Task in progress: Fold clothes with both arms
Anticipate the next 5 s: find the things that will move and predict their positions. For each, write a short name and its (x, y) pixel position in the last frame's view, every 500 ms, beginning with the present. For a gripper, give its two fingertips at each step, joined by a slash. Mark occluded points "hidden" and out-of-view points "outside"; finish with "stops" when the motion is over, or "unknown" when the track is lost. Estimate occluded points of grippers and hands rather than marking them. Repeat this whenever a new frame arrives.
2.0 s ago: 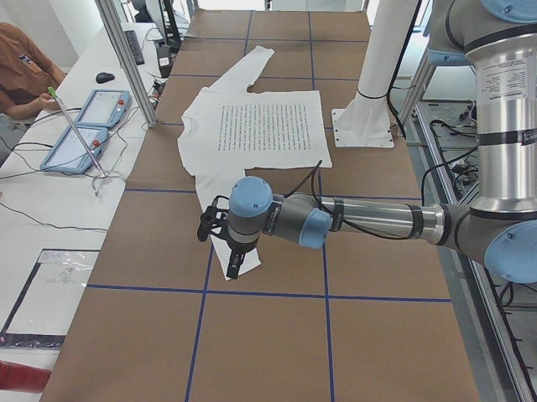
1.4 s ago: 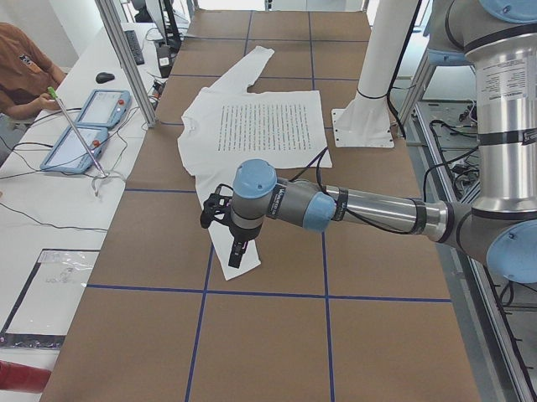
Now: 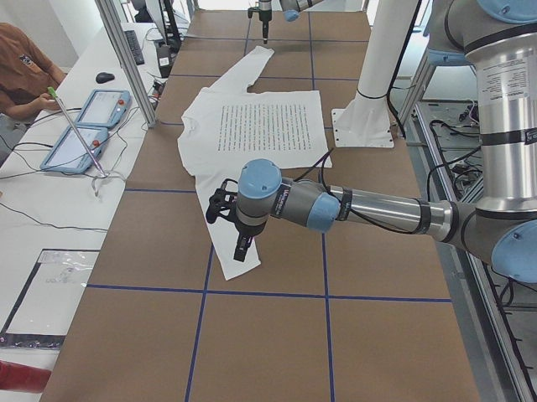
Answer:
robot's right gripper: (265, 44)/(267, 39) (264, 49)/(268, 44) (264, 50)/(268, 45) (264, 51)/(267, 47) (263, 52)/(267, 48) (264, 52)/(265, 51) (264, 50)/(264, 50) (254, 51)/(254, 51) (234, 66)/(235, 66) (220, 104)/(221, 104) (223, 124)/(223, 124)

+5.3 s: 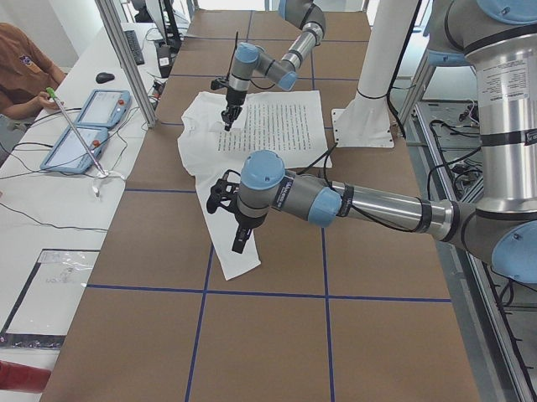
robot's left gripper: (238, 248)/(249, 221) (238, 248)/(249, 221) (238, 248)/(249, 221) (240, 252)/(250, 225) (232, 269)/(240, 243) (239, 277)/(243, 254) (239, 281)/(242, 260) (235, 278)/(238, 260) (231, 278)/(234, 260) (232, 281)/(235, 264) (233, 281)/(235, 267)
robot's right gripper: (227, 131)/(227, 131) (232, 136)/(232, 136) (229, 139)/(235, 135) (225, 129)/(236, 124) (232, 92)/(241, 88) (244, 73)/(251, 69) (245, 71)/(252, 67) stops

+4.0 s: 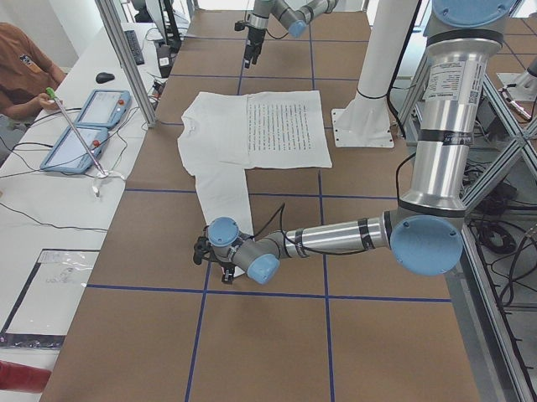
white long-sleeved printed shirt: (244, 147) (244, 147) (244, 147) (245, 146) (245, 144) (247, 140) (250, 135) (251, 132) stops
robot's left gripper: (231, 279)/(234, 261) (232, 281)/(235, 264) (233, 281)/(235, 267) (232, 273)/(232, 272) (224, 236)/(224, 236) (234, 149)/(234, 148) (242, 82)/(242, 82) (236, 68)/(236, 68) (240, 73)/(240, 73) (248, 77)/(245, 70) (253, 84)/(249, 73)
robot's right gripper: (247, 69)/(253, 65) (247, 68)/(254, 65) (248, 68)/(254, 64) (248, 67)/(255, 64) (246, 62)/(253, 59) (243, 45)/(249, 42) (245, 31)/(249, 28) (246, 29)/(250, 26) (245, 30)/(250, 27) (246, 31)/(251, 28) (254, 47)/(259, 43)

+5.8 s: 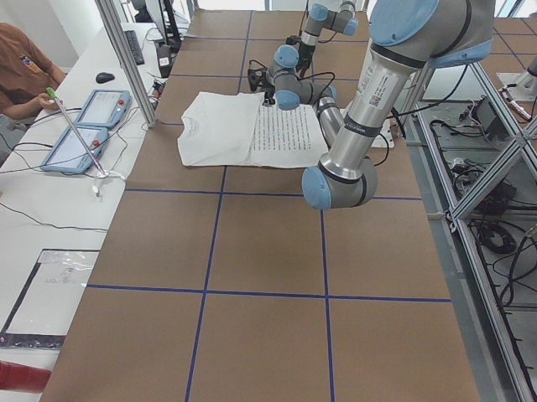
robot's left gripper: (263, 105)/(261, 92) (265, 103)/(263, 91) (263, 104)/(261, 91) (263, 105)/(261, 92) (263, 105)/(262, 92) (263, 105)/(261, 92) (271, 113)/(269, 101) (307, 132)/(302, 121) (320, 149)/(315, 139) (324, 164)/(318, 155) (329, 166)/(324, 159)
robot's right gripper: (291, 81)/(300, 78) (305, 86)/(313, 82) (308, 91)/(315, 87) (310, 92)/(318, 88) (313, 93)/(320, 89) (315, 93)/(317, 92) (316, 91)/(317, 91) stops

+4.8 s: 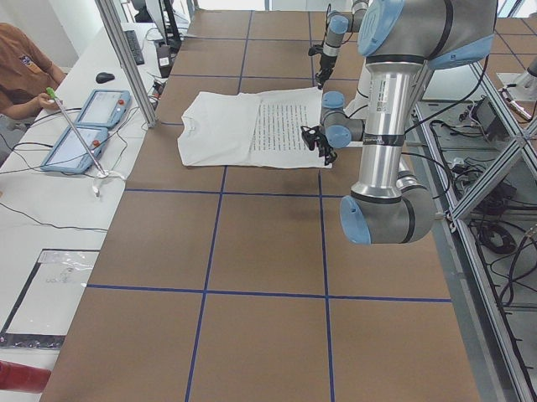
white long-sleeved printed shirt: (254, 129) (255, 129) (255, 129) (256, 129) (266, 127) (258, 127) (250, 128) (245, 128) (240, 127) (236, 127) (235, 127)
robot's left gripper: (326, 165)/(321, 157) (333, 167)/(328, 160) (333, 166)/(332, 164) (334, 161)/(334, 161) (347, 151)/(347, 150) (327, 123)/(327, 123) (271, 117)/(271, 117) (231, 131)/(231, 131) (206, 143)/(206, 143) (191, 148)/(191, 148) (190, 152)/(190, 152)
robot's right gripper: (319, 89)/(320, 89) (319, 89)/(320, 89) (319, 88)/(320, 88) (322, 89)/(322, 88) (336, 85)/(336, 85) (319, 72)/(320, 72) (288, 68)/(289, 68) (258, 69)/(258, 68) (235, 78)/(235, 77) (225, 82)/(225, 82) (223, 85)/(223, 85)

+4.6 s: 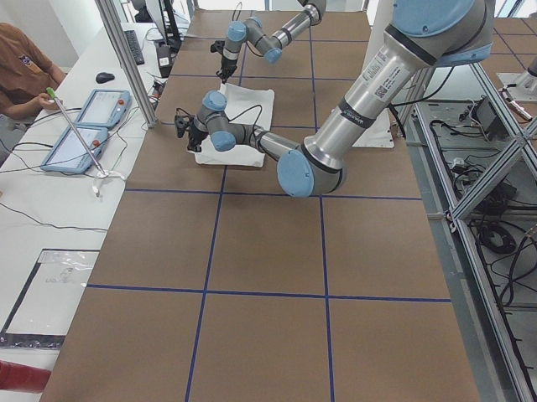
white long-sleeved printed shirt: (235, 126) (235, 127) (234, 127) (234, 127) (234, 127) (234, 127) (234, 127) (240, 122) (259, 115) (287, 106) (290, 106)
robot's left gripper: (190, 149)/(190, 149) (190, 152)/(190, 152) (192, 162)/(191, 156) (193, 163)/(193, 155) (194, 162)/(194, 154) (194, 161)/(194, 153) (195, 161)/(194, 154) (198, 155)/(197, 147) (222, 142)/(221, 134) (272, 143)/(269, 133) (300, 144)/(294, 132)
robot's right gripper: (224, 83)/(224, 83) (222, 85)/(223, 84) (218, 81)/(226, 78) (244, 81)/(256, 77) (258, 89)/(271, 86) (263, 93)/(275, 90) (269, 95)/(273, 94) (279, 87)/(279, 87) (312, 82)/(312, 82) (339, 80)/(339, 80) (345, 79)/(345, 79)

